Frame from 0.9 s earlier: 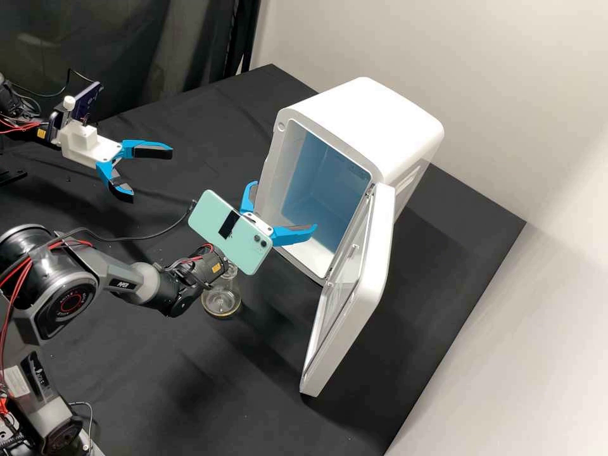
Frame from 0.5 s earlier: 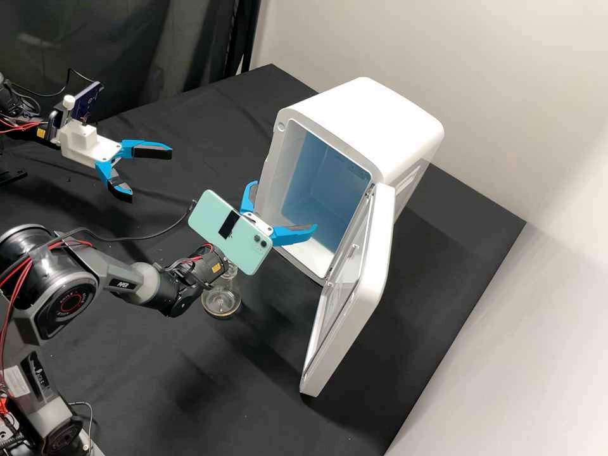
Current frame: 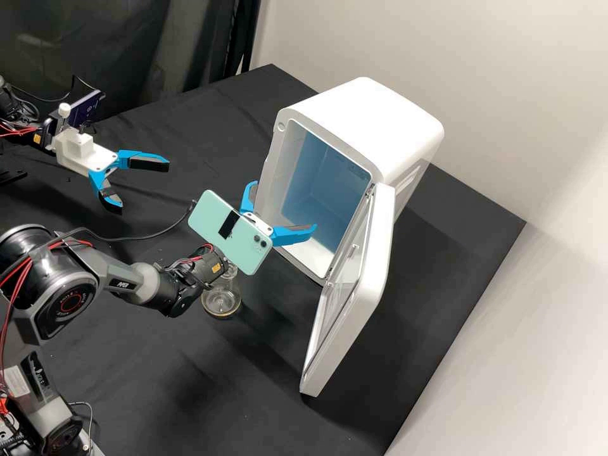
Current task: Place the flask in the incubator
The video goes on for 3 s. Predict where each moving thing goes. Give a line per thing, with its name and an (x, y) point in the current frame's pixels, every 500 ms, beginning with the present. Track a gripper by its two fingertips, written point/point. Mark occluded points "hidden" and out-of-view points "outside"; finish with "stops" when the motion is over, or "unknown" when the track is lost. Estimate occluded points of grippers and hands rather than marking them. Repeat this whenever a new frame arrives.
robot's left gripper: (116, 202)/(162, 162) (107, 215)/(159, 176) (106, 216)/(159, 177) (106, 216)/(159, 177) (93, 217)/(153, 178) stops
robot's right gripper: (283, 227) (278, 233) (258, 256) (236, 274) (226, 287) (234, 293) (248, 298)

